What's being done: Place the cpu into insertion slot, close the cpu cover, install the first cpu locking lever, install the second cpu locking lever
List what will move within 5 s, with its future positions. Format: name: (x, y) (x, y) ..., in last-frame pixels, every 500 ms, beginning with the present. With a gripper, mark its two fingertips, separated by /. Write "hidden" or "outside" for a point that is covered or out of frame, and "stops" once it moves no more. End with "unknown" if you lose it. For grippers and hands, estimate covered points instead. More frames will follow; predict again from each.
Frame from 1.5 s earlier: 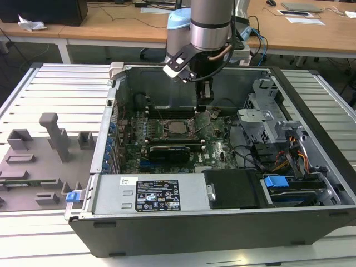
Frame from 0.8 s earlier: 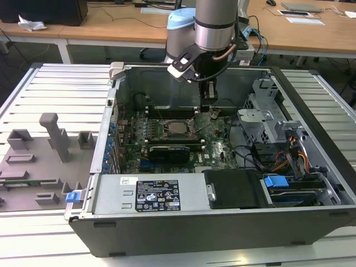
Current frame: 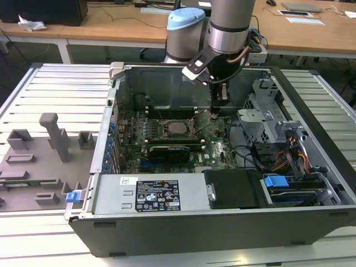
metal CPU socket cover: (201, 122) (200, 122) (199, 122) (199, 121) (198, 121) (197, 121) (195, 120) (193, 120) (191, 120) (189, 120) (183, 125)
gripper: (215, 112)/(215, 112) (216, 115)/(216, 115) (216, 118)/(216, 117) (215, 118)/(215, 117) (209, 117)/(209, 117) (209, 117)/(209, 117) (207, 117)/(207, 117) (204, 117)/(204, 117) (200, 117)/(200, 117) (197, 117)/(197, 117) (193, 116)/(193, 116)

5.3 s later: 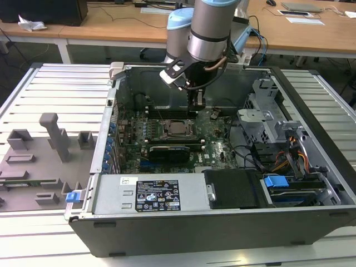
gripper: (191, 116)/(191, 116) (187, 117)/(187, 117) (185, 118)/(185, 117) (180, 120)/(180, 120) stops

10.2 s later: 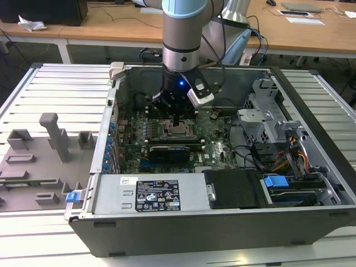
gripper: (176, 124)/(176, 124) (176, 125)/(176, 125) (175, 125)/(175, 125) (174, 126)/(174, 126) (171, 127)/(171, 127) stops

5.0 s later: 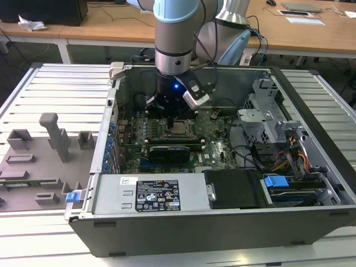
gripper: (170, 127)/(170, 127) (173, 126)/(173, 126) (176, 126)/(176, 126) (178, 126)/(178, 126) (177, 126)/(177, 126) (172, 126)/(172, 126) stops

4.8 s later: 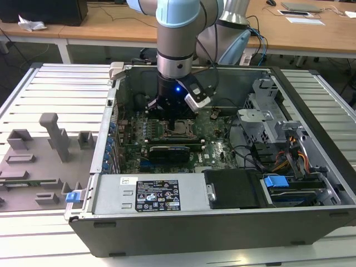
gripper: (172, 129)/(171, 129) (170, 128)/(170, 128) (168, 128)/(168, 128) (168, 129)/(168, 129) (169, 129)/(169, 129) (170, 128)/(170, 128) (170, 126)/(170, 126) (170, 123)/(170, 123) (172, 124)/(172, 124) (179, 124)/(179, 124) (179, 121)/(179, 121)

